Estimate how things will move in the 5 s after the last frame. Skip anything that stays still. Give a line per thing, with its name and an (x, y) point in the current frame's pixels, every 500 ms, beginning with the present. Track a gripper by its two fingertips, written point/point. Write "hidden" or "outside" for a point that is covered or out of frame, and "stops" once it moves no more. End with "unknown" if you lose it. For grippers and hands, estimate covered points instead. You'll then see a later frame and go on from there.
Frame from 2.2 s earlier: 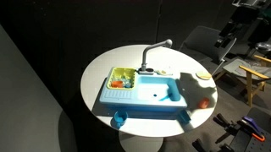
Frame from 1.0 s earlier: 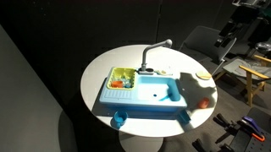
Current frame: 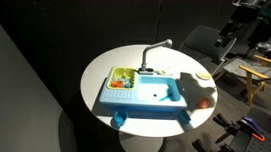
gripper: (223, 48)/(216, 47) (223, 48)/(216, 48) (218, 50)/(212, 50) (210, 52)/(205, 55) (204, 57)/(201, 63) (197, 65)/(197, 74) (193, 66)/(194, 77) (184, 56)/(185, 66) (177, 60)/(180, 70) (178, 69)/(182, 80) (175, 76)/(181, 90)

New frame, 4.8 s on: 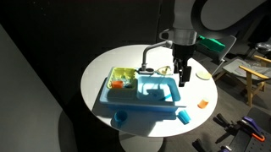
gripper: (177, 73)/(182, 86) (174, 77)/(180, 91) (174, 77)/(180, 91) (172, 79)/(177, 93) (161, 78)/(165, 91) (150, 75)/(154, 88) (143, 72)/(146, 85) (138, 70)/(142, 81) (137, 68)/(140, 79) (137, 69)/(140, 80) (133, 73)/(136, 84)

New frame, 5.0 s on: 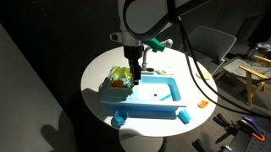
gripper: (133, 73)/(136, 84) (128, 71)/(131, 82) (123, 72)/(125, 83) (118, 76)/(120, 86) (116, 76)/(118, 86) (118, 77)/(120, 86) (120, 78)/(121, 87) (119, 79)/(121, 88) (120, 81)/(121, 90) (122, 82)/(122, 90) (122, 84)/(122, 92)

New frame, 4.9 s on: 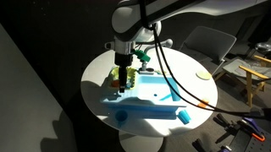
gripper: (122, 83)/(123, 92) (122, 84)/(123, 92) (122, 83)/(124, 91) (123, 83)/(125, 91) (124, 78)/(127, 86) (124, 80)/(127, 88) (122, 80)/(126, 89) (121, 80)/(125, 89) (120, 80)/(124, 89) (115, 85)/(119, 93) (114, 85)/(118, 93)

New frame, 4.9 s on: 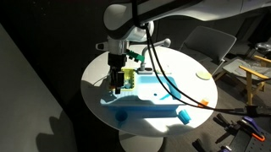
orange plastic cup: (116, 86) (116, 86) (116, 86) (116, 86) (116, 86) (116, 86) (116, 86) (116, 86) (116, 88) (115, 89) (113, 92)
gripper: (114, 85)/(118, 93) (115, 83)/(119, 90) (116, 82)/(120, 89) (118, 81)/(122, 88) (119, 82)/(122, 89) (119, 82)/(122, 90) (121, 87)/(124, 94) (120, 88)/(124, 96) (117, 92)/(120, 99) (115, 93)/(118, 100) (112, 94)/(115, 100)

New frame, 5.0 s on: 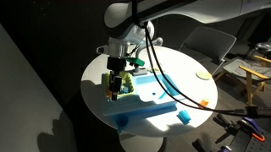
orange plastic cup: (113, 92) (111, 93) (114, 92) (117, 90) (123, 87) (123, 87) (125, 87) (130, 85) (138, 83) (146, 81) (154, 80)
gripper: (112, 94)/(115, 100) (112, 97)/(113, 98) (113, 95)/(113, 95) (119, 90)/(119, 91) (125, 87)/(125, 88) (125, 87)/(126, 87) (127, 88)/(127, 89) (132, 86)/(132, 87) (138, 86)/(138, 87) (147, 88)/(147, 89) (155, 83)/(155, 85)

